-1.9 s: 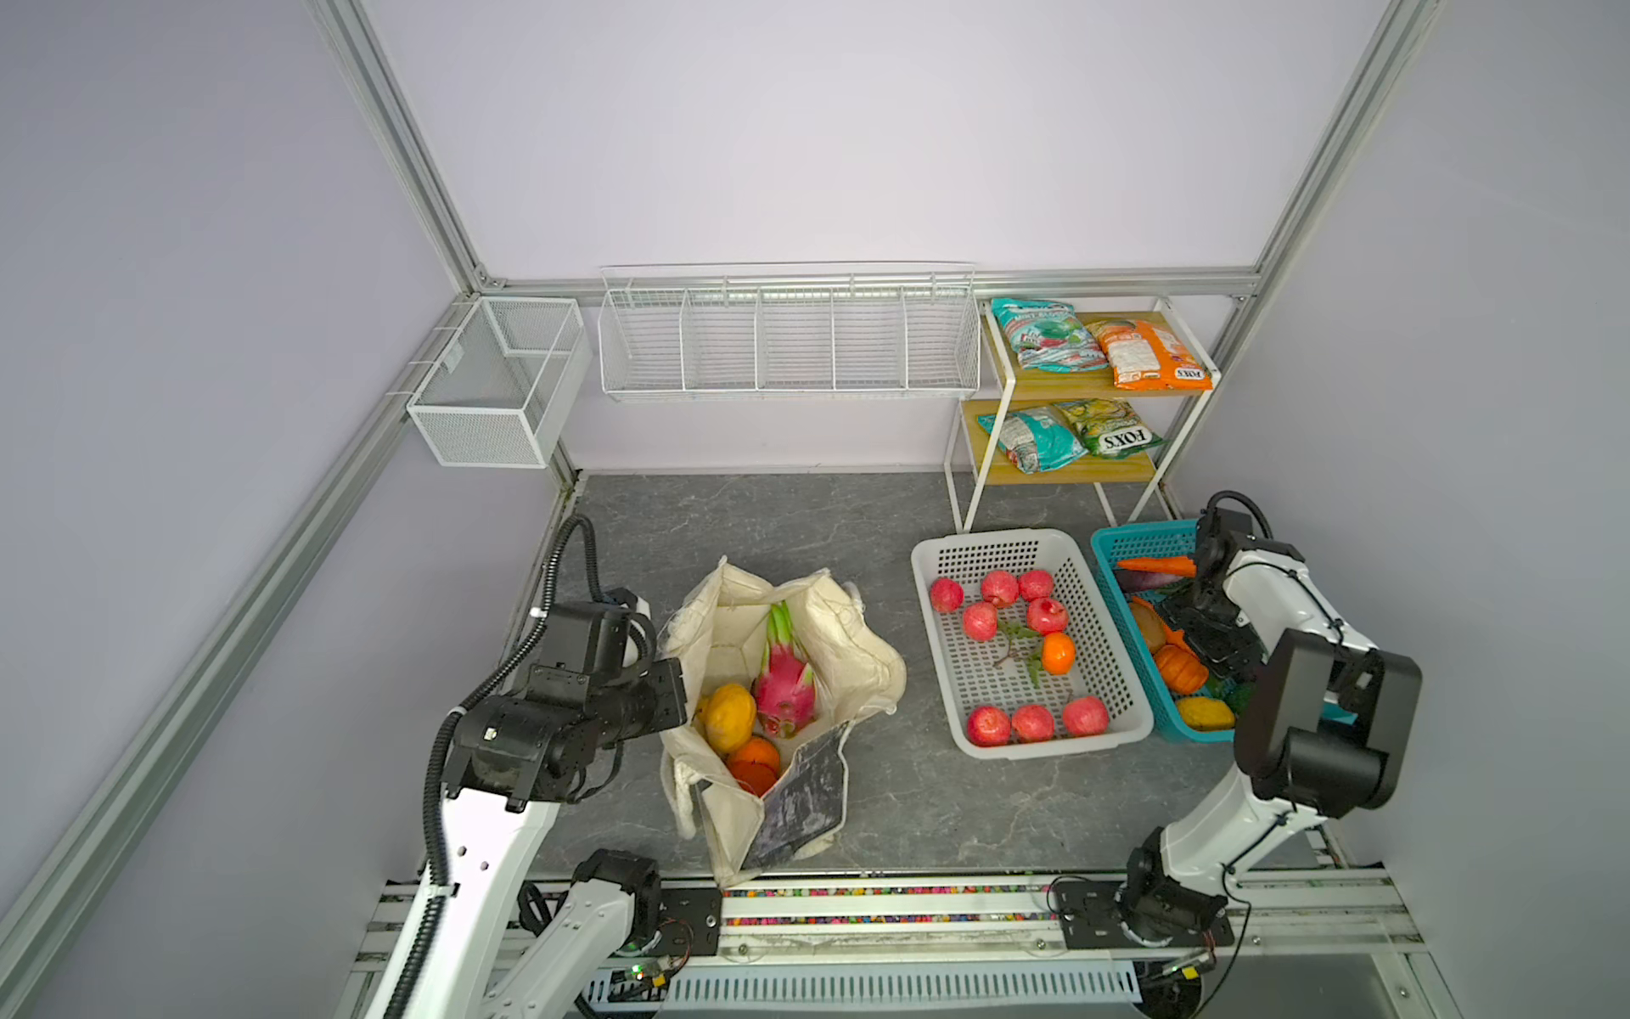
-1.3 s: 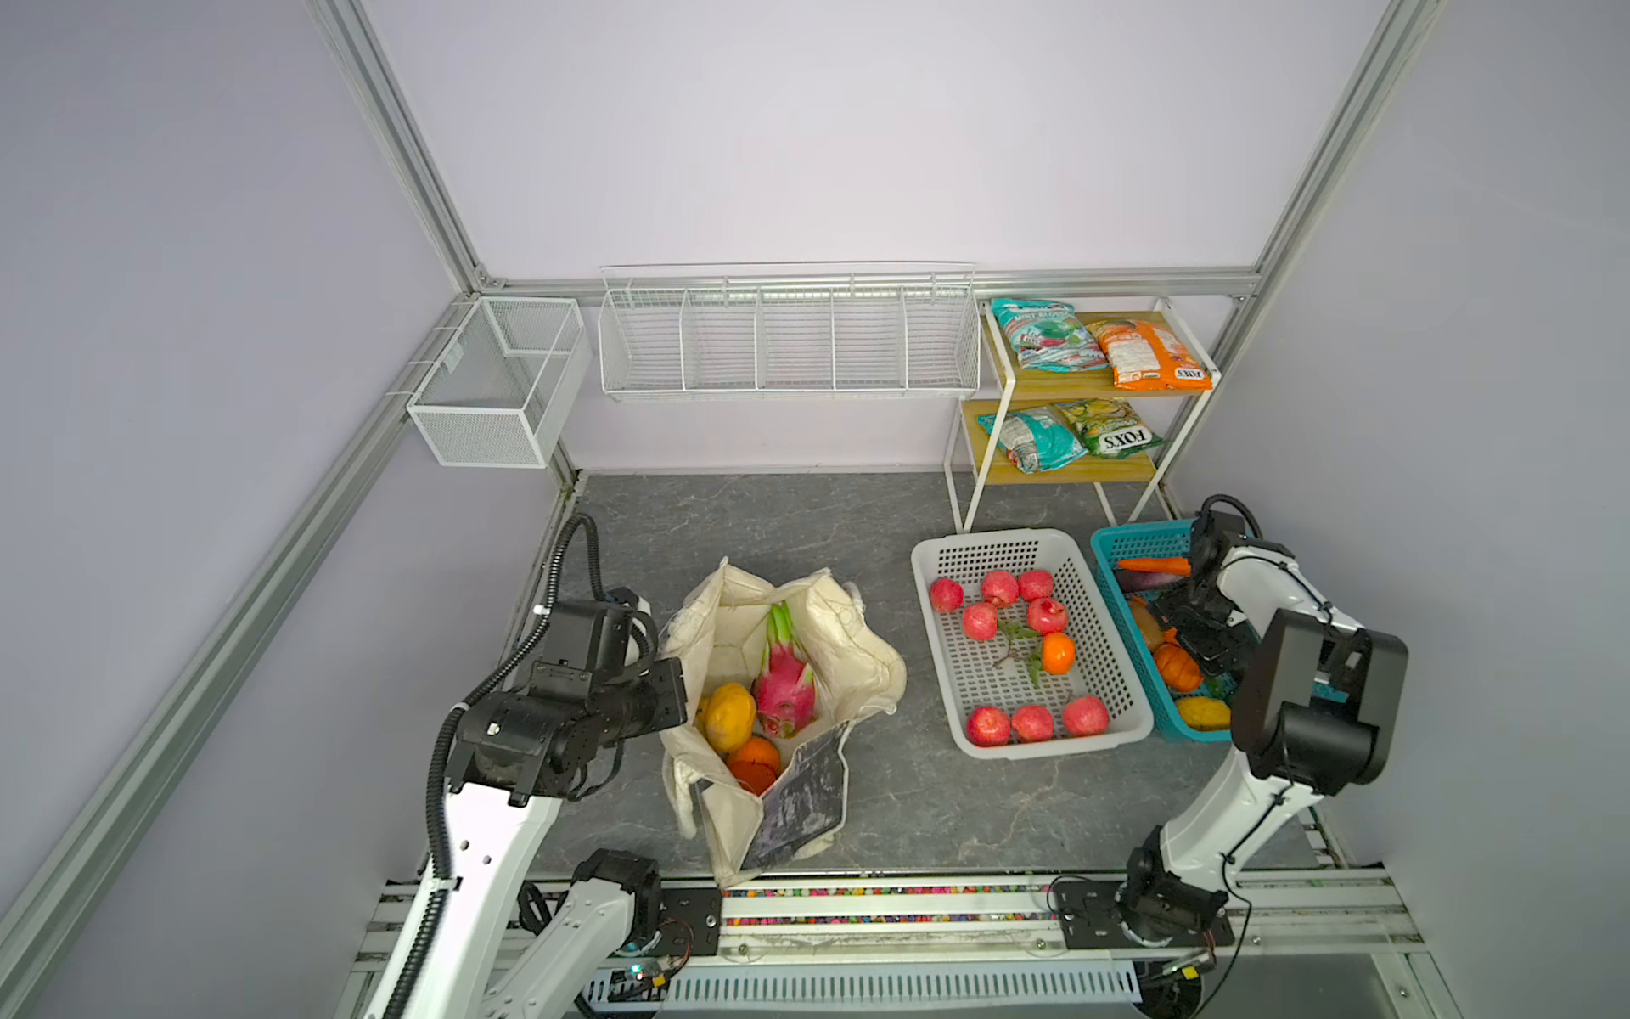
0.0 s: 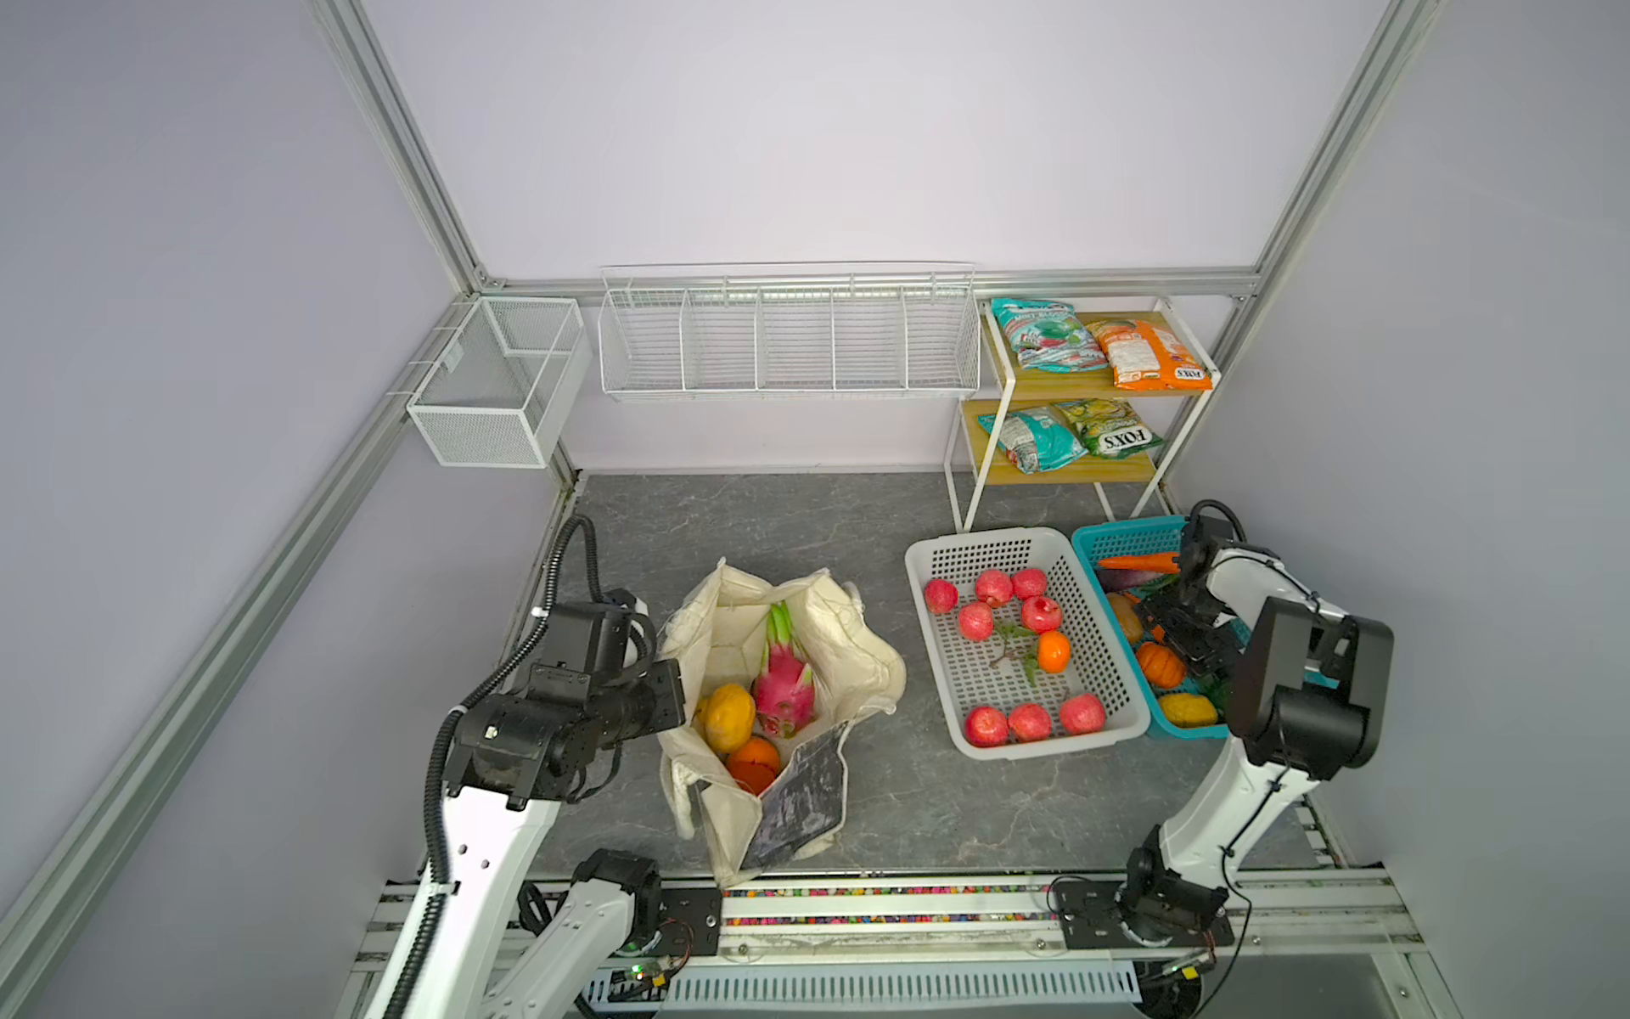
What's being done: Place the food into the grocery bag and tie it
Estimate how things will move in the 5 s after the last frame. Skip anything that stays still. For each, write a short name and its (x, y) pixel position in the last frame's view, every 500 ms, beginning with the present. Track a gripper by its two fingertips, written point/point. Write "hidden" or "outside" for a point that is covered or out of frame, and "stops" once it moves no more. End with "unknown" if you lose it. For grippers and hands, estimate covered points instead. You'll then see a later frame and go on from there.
small orange pumpkin: (1161, 662) (1156, 657) (1160, 657) (1160, 656) (1157, 655) (1156, 643) (1156, 624) (1151, 617) (1107, 620) (997, 635) (853, 657)
robot's right gripper: (1151, 630)/(1190, 674) (1150, 638)/(1182, 674) (1163, 625)/(1190, 659) (1163, 612)/(1204, 662) (1140, 628)/(1179, 672) (1139, 638)/(1165, 667) (1157, 607)/(1182, 635) (1164, 579)/(1193, 609) (1112, 580)/(1147, 604) (992, 595)/(1032, 606) (826, 625)/(866, 623)

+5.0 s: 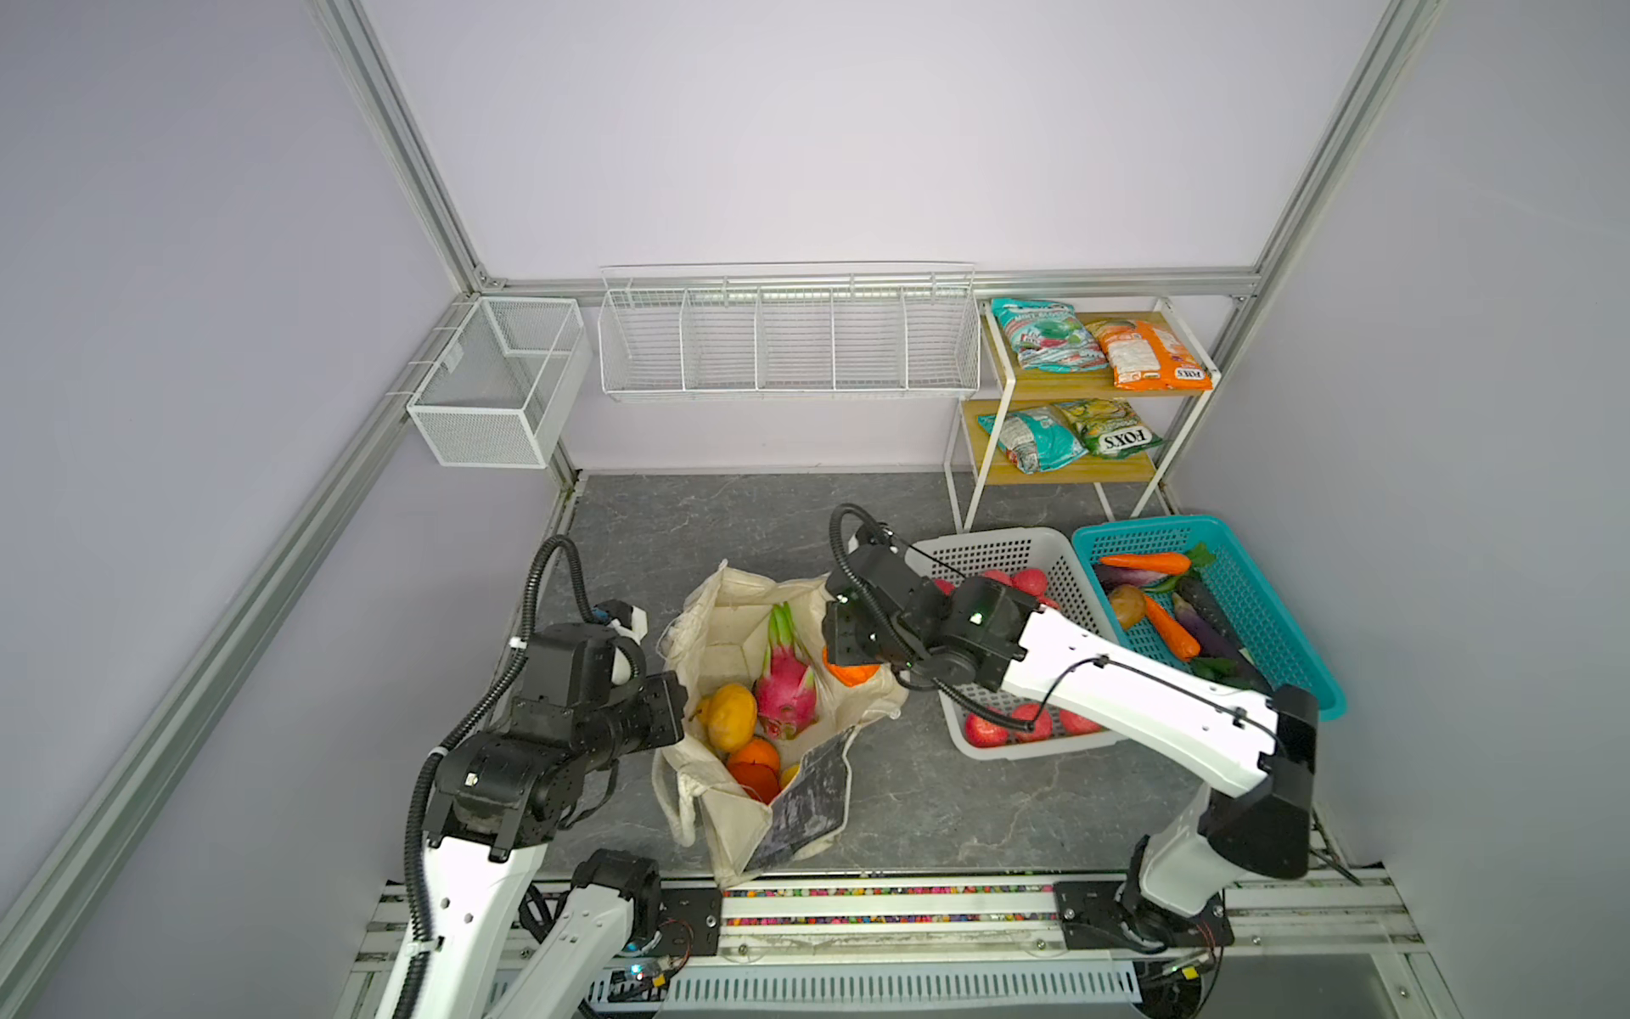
small orange pumpkin: (853, 657) (774, 693) (746, 723) (744, 740) (746, 740) (754, 731) (756, 729) (756, 729) (755, 729) (780, 706) (799, 681)
cream canvas tote bag: (774, 716) (769, 718) (769, 718) (769, 718) (769, 718) (769, 718) (770, 718) (772, 718) (773, 715) (797, 678) (822, 650)
pink dragon fruit: (785, 680) (785, 680) (785, 680) (786, 680) (789, 680) (793, 682) (795, 683) (795, 683) (793, 681) (815, 651) (838, 629)
yellow mango: (728, 716) (731, 721) (726, 721) (720, 719) (718, 717) (718, 714) (718, 713) (718, 713) (718, 712) (752, 683) (780, 656)
robot's left gripper: (683, 695)/(685, 694) (681, 696)/(683, 695) (681, 696)/(683, 695) (681, 695)/(683, 695) (682, 695)/(684, 694) (682, 694)/(684, 694) (683, 694)/(685, 694) (683, 693)/(685, 693) (683, 693)/(686, 692) (698, 663)/(700, 662) (728, 623)/(730, 623)
robot's right gripper: (826, 625)/(866, 623) (742, 666)/(781, 660) (712, 700)/(750, 694) (702, 726)/(747, 720) (698, 724)/(756, 711) (715, 662)/(777, 642) (809, 623)/(868, 602) (860, 665)/(919, 651) (868, 670)/(906, 666) (892, 602)/(895, 601) (929, 569)/(945, 566)

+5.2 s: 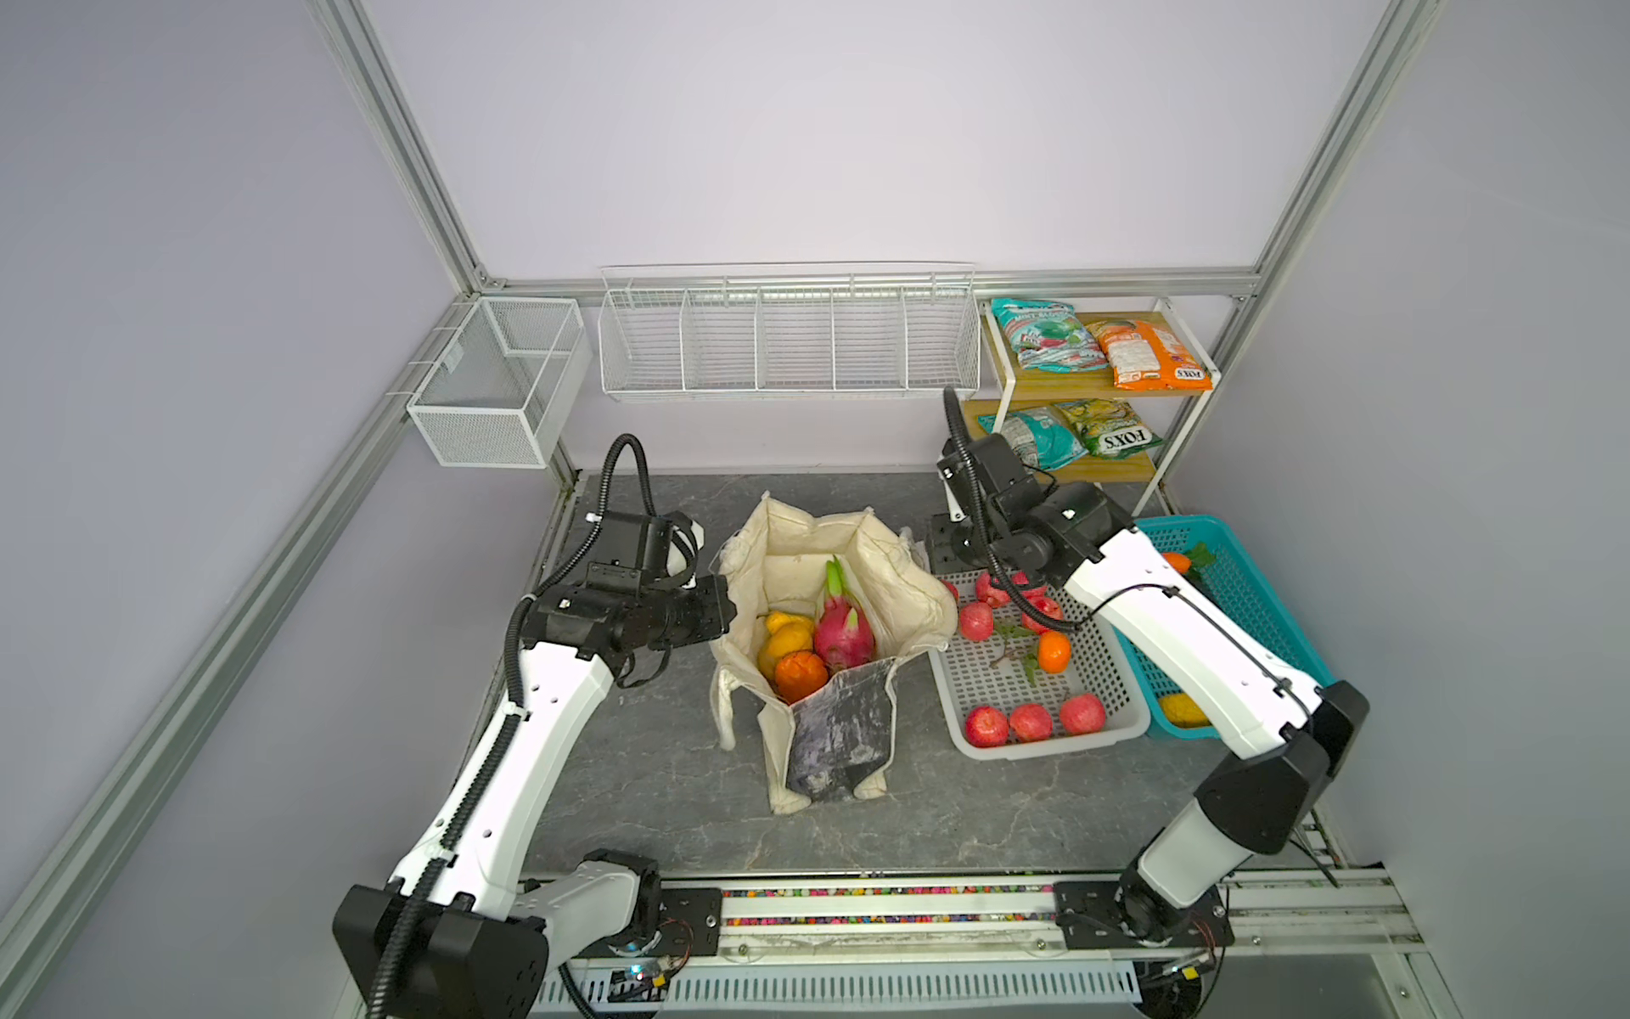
orange candy packet: (1151, 354) (1151, 354) (1151, 354) (1151, 354) (1149, 354) (1143, 352) (1138, 347) (1137, 345) (1168, 354) (1185, 398) (1116, 482)
robot's right gripper: (928, 544)/(962, 539) (1104, 408)/(1162, 430) (1201, 367)/(1235, 407) (1189, 351)/(1203, 389) (1185, 348)/(1195, 394) (1179, 349)/(1185, 386) (1172, 352)/(1175, 380) (1168, 365)/(1168, 368) (1194, 334)/(1195, 337) (1227, 313)/(1227, 316) (1211, 402)/(1211, 404)

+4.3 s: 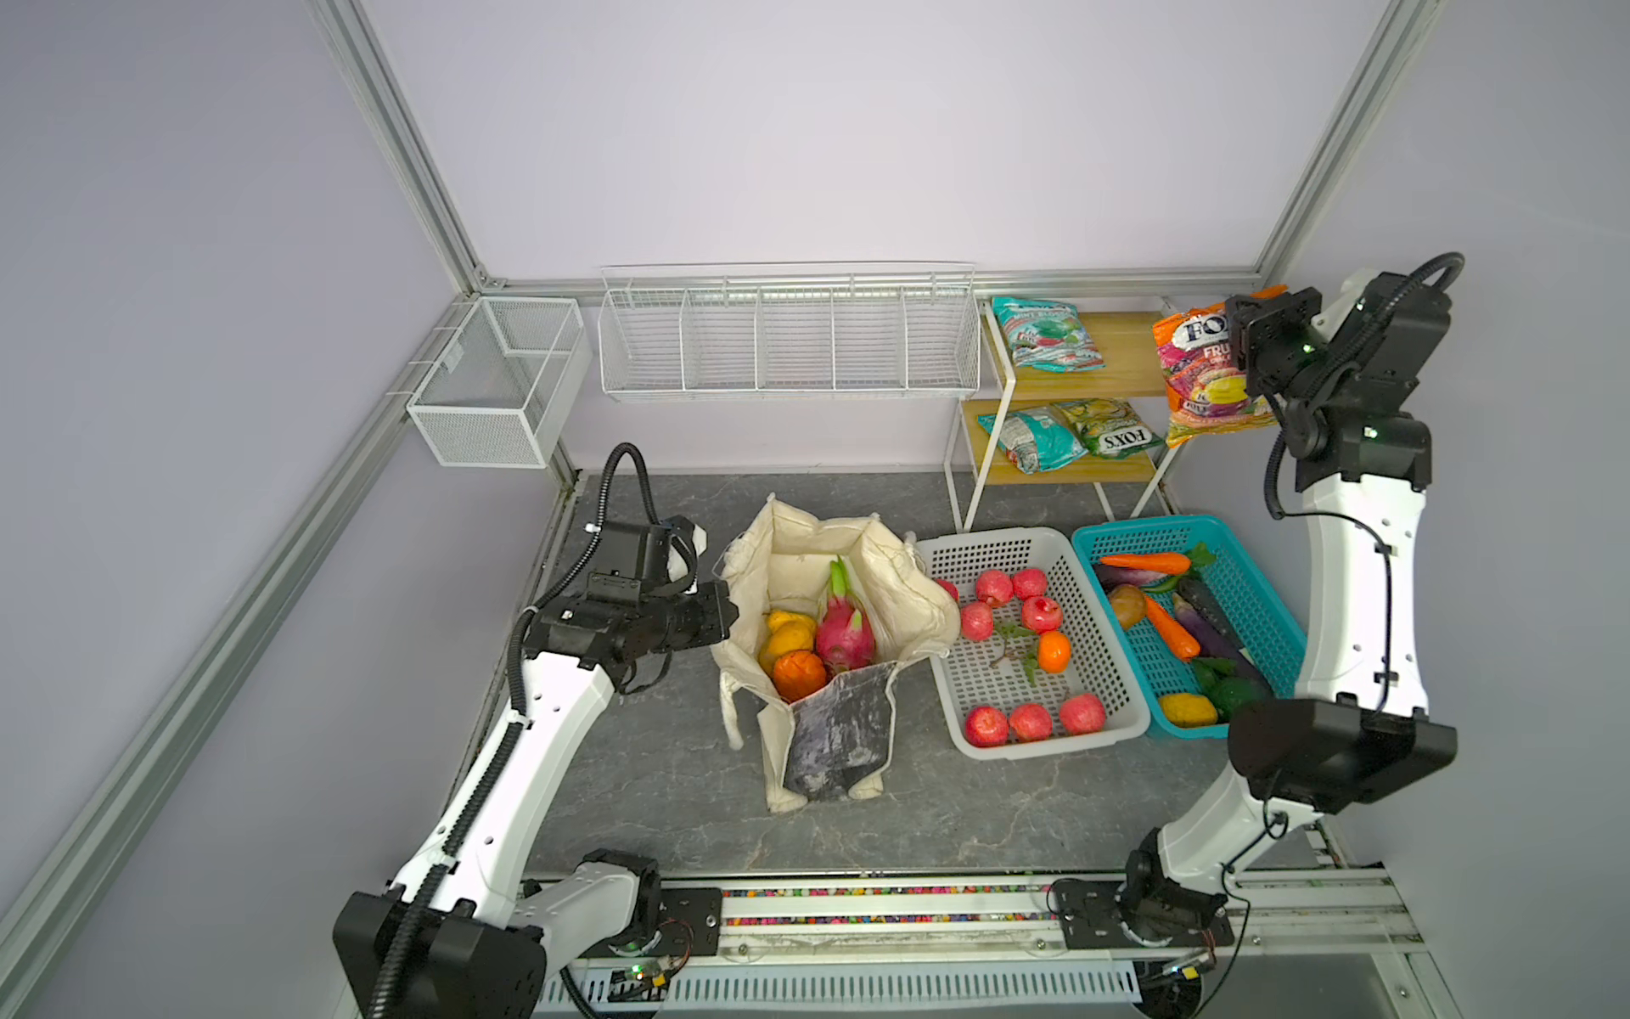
orange candy packet: (1212, 364) (1143, 448) (1074, 532) (943, 581) (825, 600) (775, 626) (767, 655) stops
robot's left gripper: (734, 613)/(736, 612) (734, 616)/(736, 615) (731, 624)/(733, 624) (731, 628)/(732, 628) (729, 631)/(731, 630) (727, 635)/(729, 635) (727, 636)/(729, 635) (727, 636)/(729, 636) (729, 638)/(731, 638) (714, 648)/(736, 641) (709, 665)/(711, 664)
robot's right gripper: (1229, 299)/(1229, 302) (1234, 360)/(1234, 363) (1124, 477)/(1125, 480) (958, 546)/(959, 547) (821, 563)/(824, 563) (780, 596)/(782, 597) (767, 614)/(787, 614) (795, 584)/(834, 579) (910, 586)/(962, 583) (930, 622)/(968, 625) (930, 625)/(932, 625)

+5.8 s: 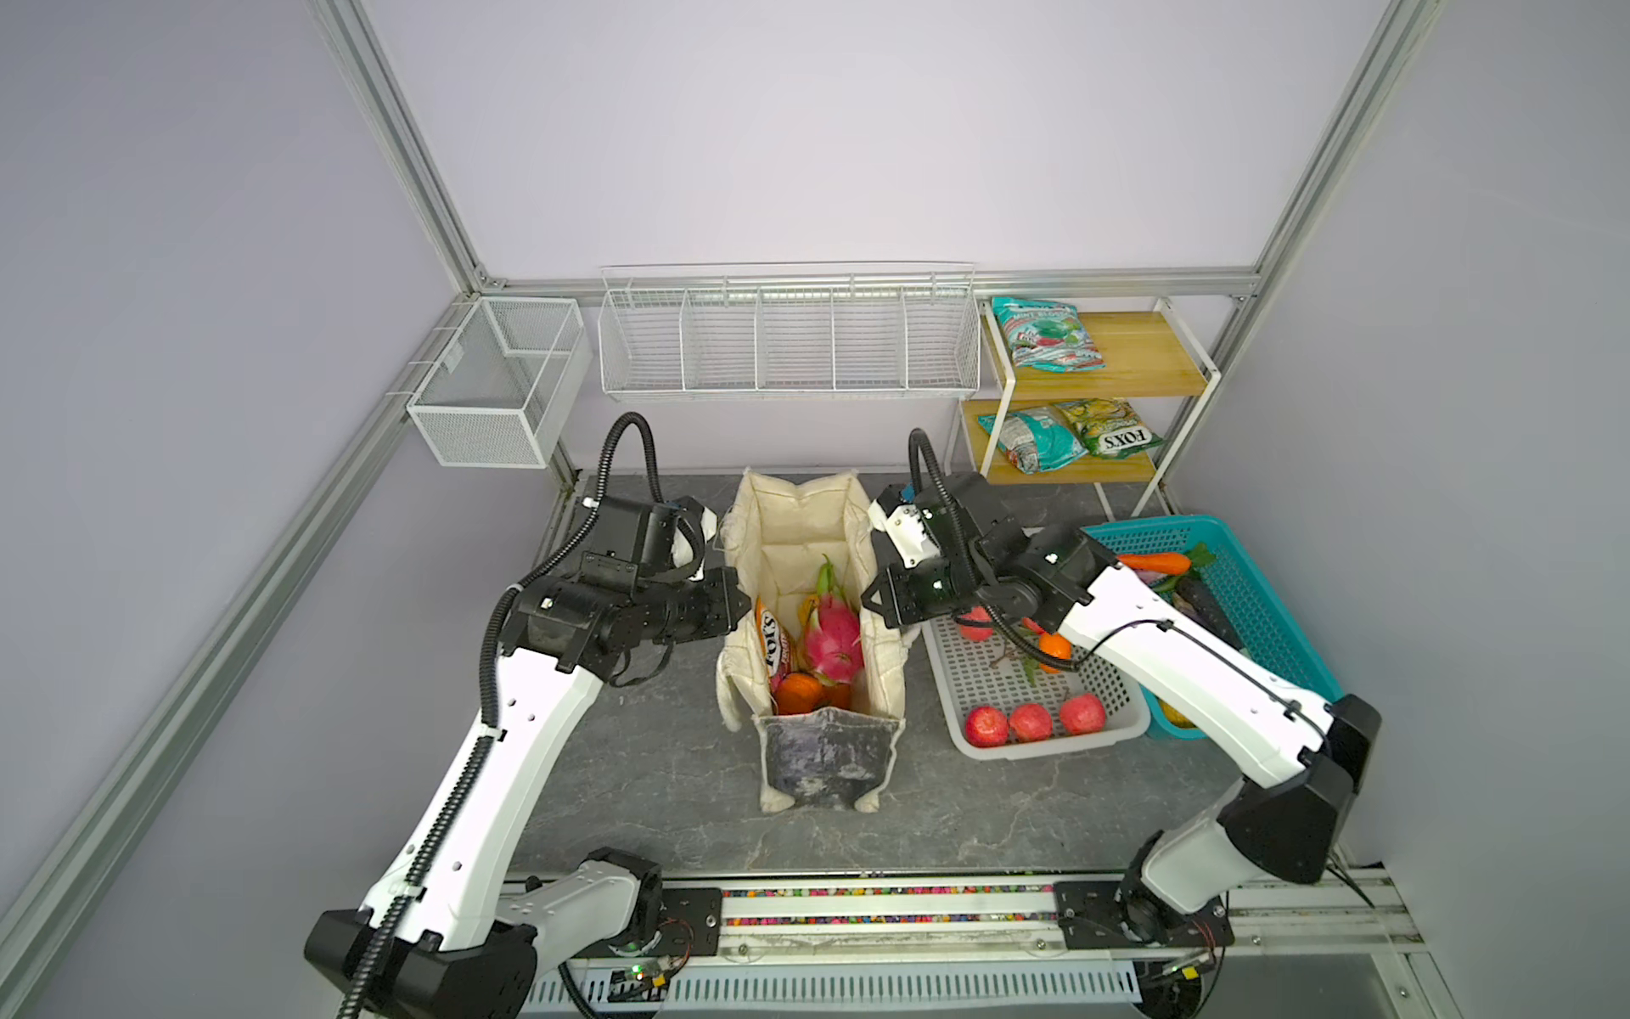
robot's left gripper: (747, 605)/(749, 604) (742, 609)/(744, 609) (725, 615)/(727, 615) (725, 617)/(727, 616) (701, 623)/(743, 615) (648, 627)/(724, 610) (567, 672)/(629, 636) (649, 695)/(682, 664) (678, 680)/(704, 655) (694, 680)/(717, 660) (705, 672)/(709, 669)
robot's right gripper: (863, 601)/(866, 600) (867, 612)/(870, 611) (875, 605)/(878, 604) (883, 605)/(887, 604) (887, 605)/(891, 604) (895, 602)/(900, 601) stops

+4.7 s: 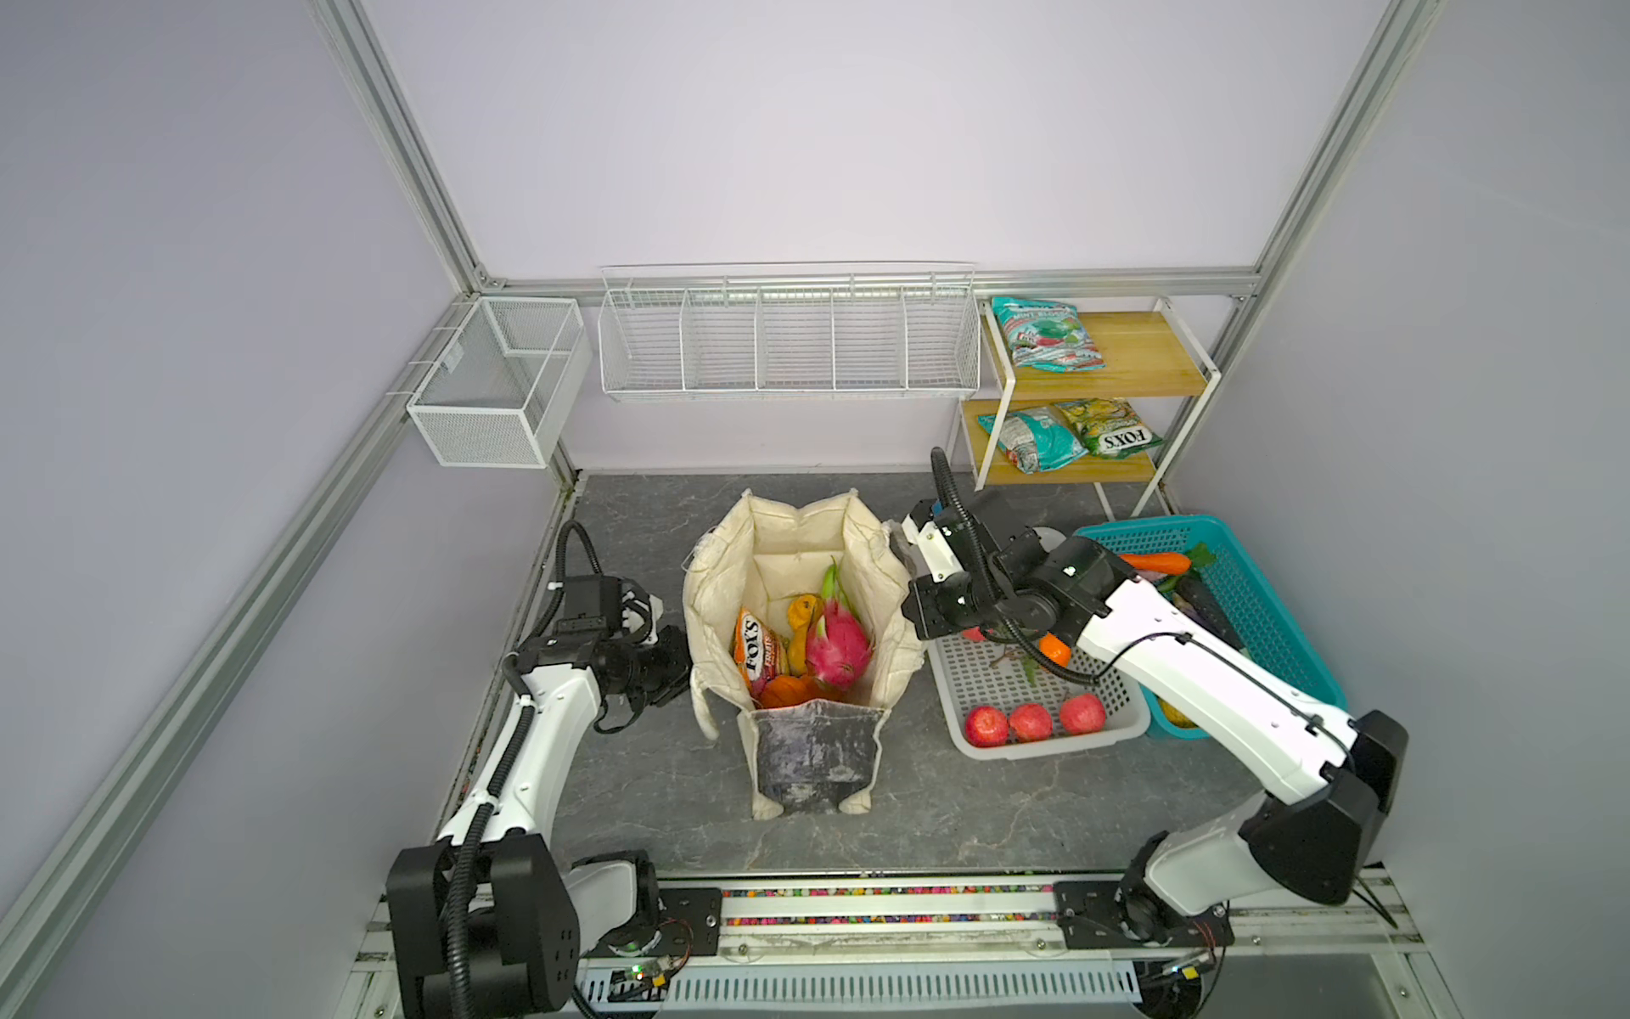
robot's left gripper: (701, 676)/(717, 662) (691, 668)/(694, 666) (625, 595)/(629, 593) (646, 568)/(649, 566) (628, 571)/(631, 569) (610, 583)/(613, 581) (606, 585)/(610, 583) (607, 585)/(610, 583) (607, 585)/(610, 583) (607, 585)/(610, 583) (634, 547)/(637, 545)
robot's right gripper: (903, 610)/(908, 609) (904, 610)/(909, 609) (903, 610)/(908, 609) (900, 610)/(912, 608) (937, 560)/(983, 561) (953, 597)/(988, 616) (924, 599)/(948, 618) (913, 611)/(933, 626) (913, 612)/(922, 619) (919, 605)/(923, 608) (932, 532)/(934, 533)

